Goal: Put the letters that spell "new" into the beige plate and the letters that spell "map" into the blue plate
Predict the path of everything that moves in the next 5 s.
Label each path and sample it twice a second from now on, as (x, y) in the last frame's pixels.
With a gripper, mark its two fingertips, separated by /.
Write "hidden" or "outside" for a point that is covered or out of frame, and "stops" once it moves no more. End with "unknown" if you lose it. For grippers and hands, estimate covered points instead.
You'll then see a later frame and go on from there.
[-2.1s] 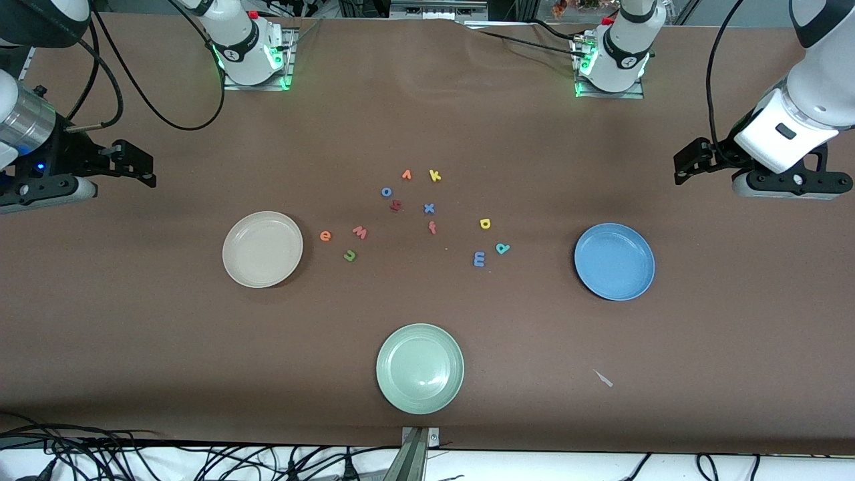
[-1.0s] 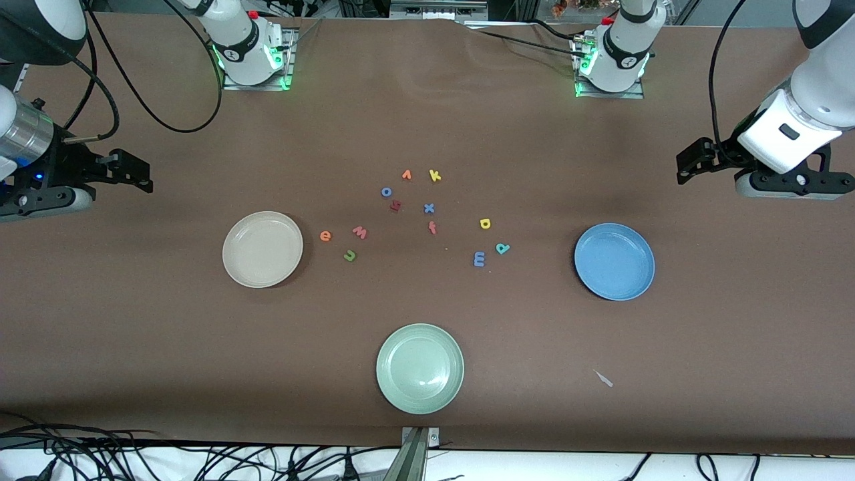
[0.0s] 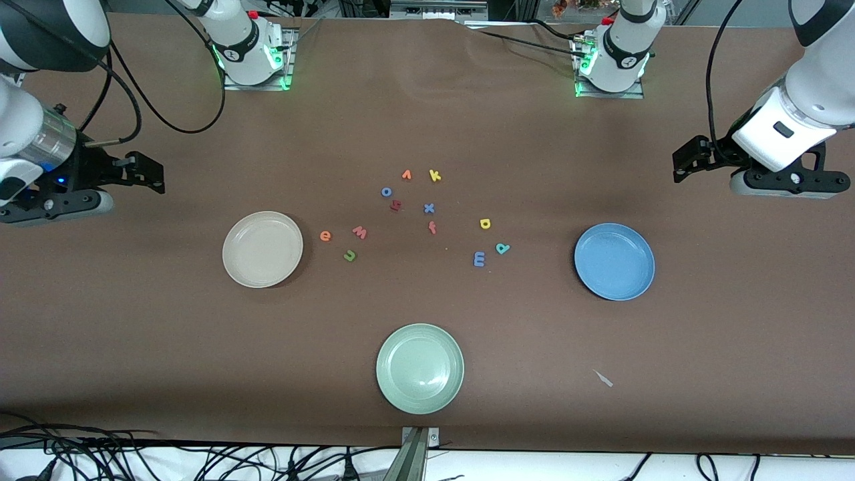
robot's left gripper: (677, 177)/(730, 180) (671, 174)/(725, 178) (640, 163)/(692, 171) (583, 160)/(629, 173) (543, 213)/(582, 225) (495, 230)/(531, 239) (485, 247)/(521, 258) (477, 249)/(512, 261) (466, 252)/(498, 264) (468, 253)/(496, 264) (472, 255)/(491, 263)
robot's right gripper: (108, 198)/(160, 189) (142, 208)/(192, 202) (206, 225)/(252, 225) (277, 246)/(317, 245) (306, 243)/(344, 242) (310, 239)/(345, 238) (310, 238)/(344, 238) (313, 238)/(342, 238) stops

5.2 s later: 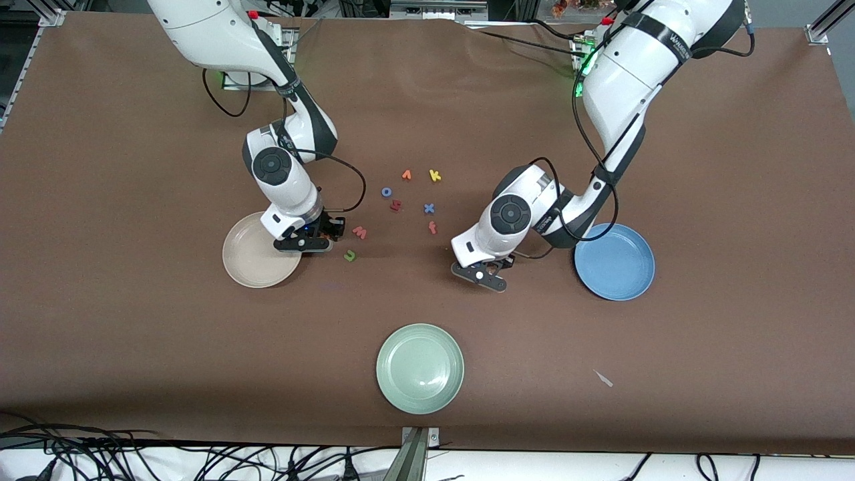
orange letter e: (325, 235) (310, 239) (295, 243) (281, 247) hidden hidden (281, 251) stops
robot's left gripper: (474, 257)/(486, 262) (476, 259)/(486, 262) (479, 260)/(489, 263) (515, 261)/(525, 265) (569, 263)/(579, 269) (574, 262)/(584, 268) (595, 263)/(604, 269) (592, 262)/(609, 275) (525, 245)/(554, 268) (491, 242)/(521, 261) (481, 245)/(512, 262)
robot's right gripper: (318, 239)/(335, 239) (316, 241)/(327, 240) (269, 245)/(280, 244) (262, 246)/(281, 244) (278, 244)/(299, 243) (313, 251)/(334, 252) (329, 262)/(350, 265) (338, 259)/(358, 262) stops

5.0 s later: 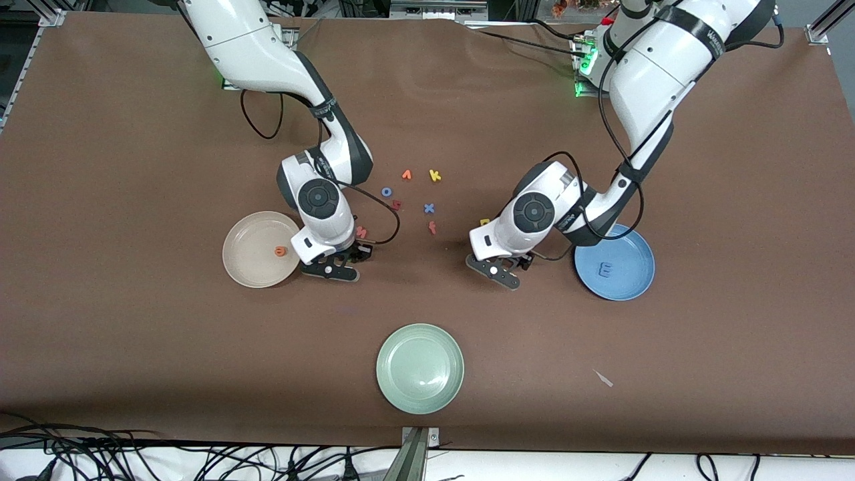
robot's left gripper: (481, 245)/(511, 262) (494, 242)/(521, 256) (500, 246)/(510, 252) (503, 248)/(513, 253) (536, 253)/(545, 259) (592, 264)/(601, 272) (596, 258)/(609, 270) (539, 238)/(568, 262) (478, 213)/(512, 223) (473, 218)/(503, 224) (475, 218)/(500, 224)
robot's right gripper: (342, 258)/(353, 260) (310, 258)/(321, 259) (264, 262)/(276, 261) (244, 260)/(256, 258) (262, 255)/(284, 253) (319, 242)/(340, 245) (343, 234)/(365, 242) (349, 232)/(370, 241) (350, 231)/(369, 240) (352, 233)/(365, 238) (293, 238)/(309, 238)

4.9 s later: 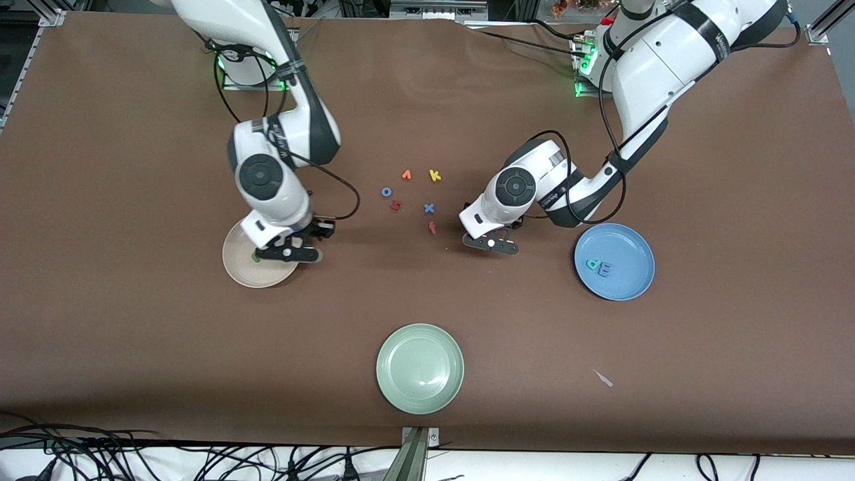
robot's left gripper: (475, 218)/(500, 224) (479, 219)/(495, 223) (483, 220)/(493, 222) (526, 231)/(536, 234) (603, 244)/(613, 250) (601, 241)/(625, 254) (602, 244)/(638, 263) (612, 246)/(650, 265) (618, 247)/(656, 265) (621, 251)/(660, 269) (623, 251)/(662, 270)
robot's right gripper: (303, 236)/(318, 237) (257, 243)/(273, 240) (250, 241)/(265, 239) (242, 236)/(267, 232) (240, 237)/(266, 234) (232, 236)/(261, 232) (190, 224)/(224, 220) (164, 218)/(200, 213) (121, 209)/(161, 202) (93, 202)/(145, 193) (63, 190)/(118, 182)

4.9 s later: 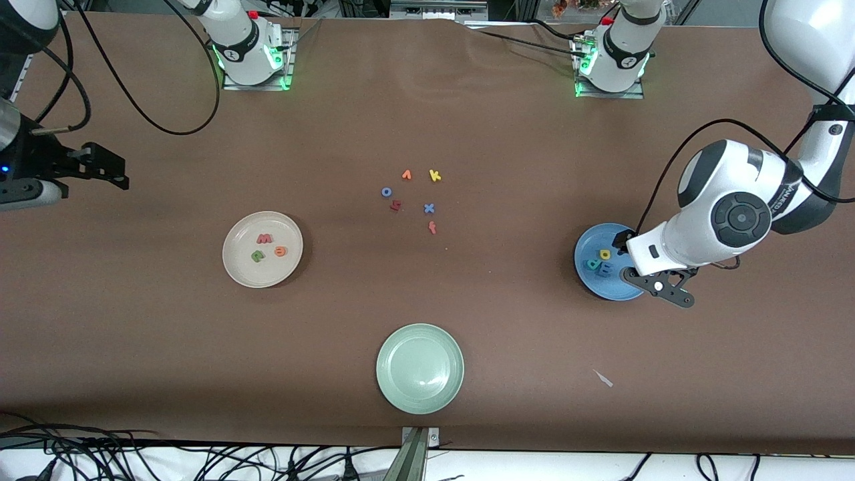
robot's left gripper: (622, 250)/(661, 268) (625, 257)/(666, 275) (649, 270)/(694, 287) (721, 248)/(773, 259) (724, 174)/(783, 184) (716, 171)/(775, 180) (702, 159)/(761, 170) (696, 160)/(753, 171) (696, 165)/(752, 175) stops
robot's right gripper: (70, 193)/(125, 185) (61, 189)/(118, 182) (59, 185)/(116, 178) (68, 184)/(124, 176) (87, 180)/(139, 171) (86, 180)/(138, 171) (80, 181)/(135, 172) (78, 181)/(133, 172) (90, 181)/(142, 171) stops

